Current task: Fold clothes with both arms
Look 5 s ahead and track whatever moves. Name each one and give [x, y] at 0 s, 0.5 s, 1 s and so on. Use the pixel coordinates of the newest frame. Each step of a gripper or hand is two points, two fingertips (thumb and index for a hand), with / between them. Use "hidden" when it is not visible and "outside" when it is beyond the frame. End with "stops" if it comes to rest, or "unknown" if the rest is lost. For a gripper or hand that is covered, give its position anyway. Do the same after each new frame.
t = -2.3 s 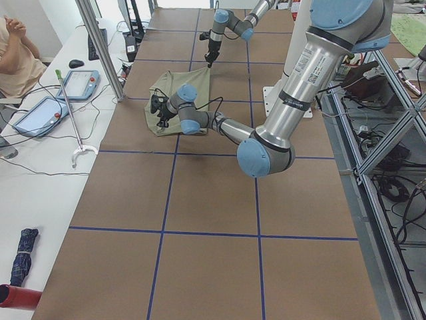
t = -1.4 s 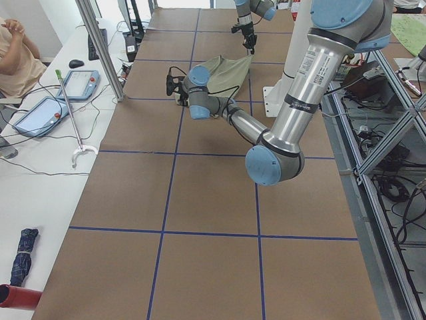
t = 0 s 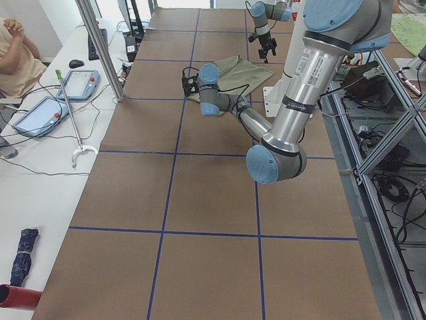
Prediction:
olive green shirt: [228, 84] [228, 84] [228, 83] [228, 83] [228, 83] [228, 83] [228, 83] [228, 84] [222, 86] [216, 90] [206, 95]
robot's left gripper: [201, 97]/[199, 87] [213, 109]/[209, 99] [218, 115]/[215, 105] [222, 116]/[219, 106] [223, 117]/[220, 108] [222, 117]/[219, 108] [221, 116]/[218, 109] [219, 112]/[219, 112] [214, 112]/[214, 112] [182, 114]/[182, 113] [150, 110]/[150, 109]
robot's right gripper: [268, 64]/[275, 57] [232, 58]/[242, 55] [221, 57]/[231, 54] stops

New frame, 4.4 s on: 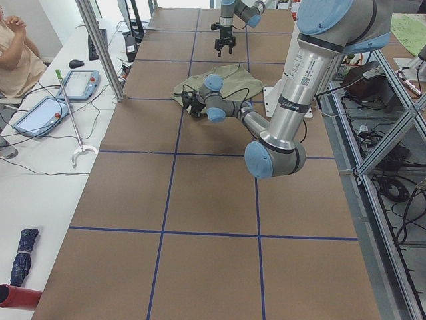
olive green shirt: [218, 89] [208, 94] [198, 98] [194, 101] stops
human hand on the left: [16, 22]/[10, 20] [13, 21]/[9, 16] [11, 20]/[9, 12] [5, 14]/[4, 8] outside outside outside outside outside [8, 17]/[7, 11] [8, 18]/[6, 13]
human hand on the right: [13, 18]/[23, 21] [14, 18]/[24, 19] [15, 19]/[25, 18] [9, 12]/[15, 14] outside outside outside outside outside [14, 17]/[18, 19] [12, 17]/[18, 19]
robot's left gripper: [191, 114]/[191, 113] [154, 110]/[154, 110] [147, 110]/[147, 109] [156, 110]/[155, 102] [167, 108]/[166, 100] [168, 111]/[167, 103] [169, 113]/[167, 105] [169, 114]/[168, 106] [169, 114]/[168, 106] [169, 113]/[168, 105] [169, 110]/[168, 102]
robot's right gripper: [220, 57]/[230, 55] [219, 57]/[229, 54] [216, 58]/[226, 56] [213, 63]/[221, 61] [222, 75]/[225, 69] [228, 80]/[224, 71] [227, 84]/[222, 75] [228, 87]/[223, 77] [230, 88]/[224, 78] [229, 86]/[223, 77] [229, 75]/[223, 66]

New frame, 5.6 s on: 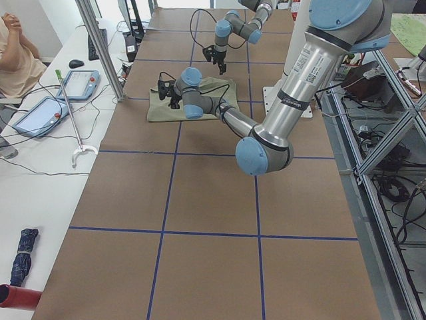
robot's left gripper: [170, 106]/[169, 97] [173, 106]/[172, 98] [173, 106]/[172, 97] [173, 106]/[172, 97] [174, 105]/[173, 96] [175, 105]/[174, 96] [177, 100]/[176, 91] [177, 100]/[177, 90] [177, 104]/[176, 94] stops
robot's right gripper: [221, 75]/[215, 65] [211, 84]/[205, 73] [205, 87]/[200, 77] [199, 79]/[194, 69] [196, 76]/[191, 67] [186, 81]/[183, 71] [187, 82]/[186, 73] [201, 83]/[205, 76] [215, 82]/[222, 76] [221, 83]/[229, 79] [223, 84]/[231, 80]

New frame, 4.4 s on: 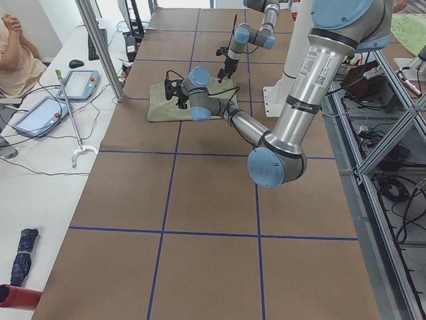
robot's left gripper: [177, 105]/[176, 95] [177, 104]/[176, 95] [177, 104]/[176, 95] [177, 104]/[176, 95] [178, 103]/[177, 94] [198, 102]/[196, 93] [228, 109]/[223, 100] [241, 120]/[236, 110] [243, 120]/[239, 111] [246, 119]/[242, 112] [246, 119]/[243, 113]
robot's right gripper: [220, 83]/[228, 79] [223, 84]/[231, 80] [225, 85]/[231, 82] [228, 84]/[228, 83] [230, 82]/[230, 82] [236, 80]/[237, 79] stops

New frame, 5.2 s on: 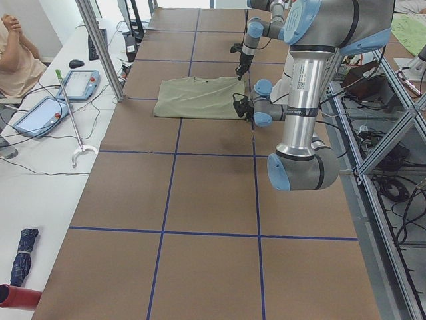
olive green shirt: [200, 98] [200, 98] [203, 98] [211, 98] [214, 97] [211, 97] [206, 98] [201, 99] stops
robot's left gripper: [246, 119]/[243, 114] [244, 117]/[244, 117] [245, 112]/[245, 112] [257, 102]/[257, 101] [265, 94]/[264, 93] [241, 86]/[241, 86] [212, 88]/[212, 88] [196, 96]/[195, 96] [186, 103]/[186, 103] [165, 118]/[164, 113] [160, 122]/[160, 115]
robot's right gripper: [239, 80]/[240, 80] [239, 80]/[240, 80] [240, 80]/[241, 80] [246, 79]/[247, 79] [251, 71]/[251, 71] [234, 66]/[235, 66] [210, 65]/[211, 65] [194, 73]/[194, 73] [187, 78]/[188, 78] [173, 71]/[178, 69] [167, 60]/[175, 56]

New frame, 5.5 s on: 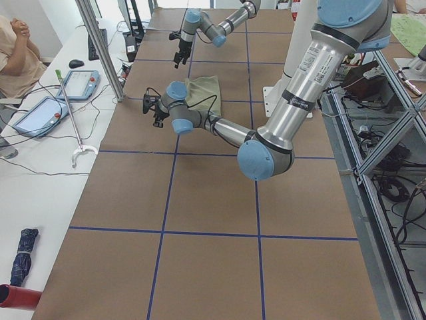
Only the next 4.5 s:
human hand on the left: [18, 25]/[15, 20] [28, 33]/[28, 32] [39, 42]/[42, 43] [49, 51]/[55, 55] [50, 54]/[56, 58] [51, 57]/[56, 60] stops
human hand on the right: [19, 21]/[26, 25] [29, 30]/[36, 35] [39, 40]/[46, 46] [49, 49]/[56, 56] [48, 51]/[54, 56] [47, 52]/[53, 56] [51, 46]/[57, 48] [65, 36]/[70, 38] [72, 32]/[76, 34] [72, 32]/[77, 35]
robot's left gripper: [155, 125]/[155, 117] [148, 126]/[149, 119] [148, 126]/[148, 118] [148, 126]/[148, 118] [146, 130]/[148, 122] [137, 149]/[140, 141] [126, 178]/[131, 170] [131, 202]/[141, 182] [158, 204]/[164, 181] [168, 199]/[174, 176]
robot's right gripper: [176, 68]/[183, 65] [196, 83]/[198, 82] [195, 89]/[195, 89] [172, 83]/[172, 83] [164, 65]/[164, 65] [170, 35]/[170, 35] [182, 18]/[182, 18] [188, 9]/[188, 7] [189, 10]/[190, 4] [190, 12]/[191, 5]

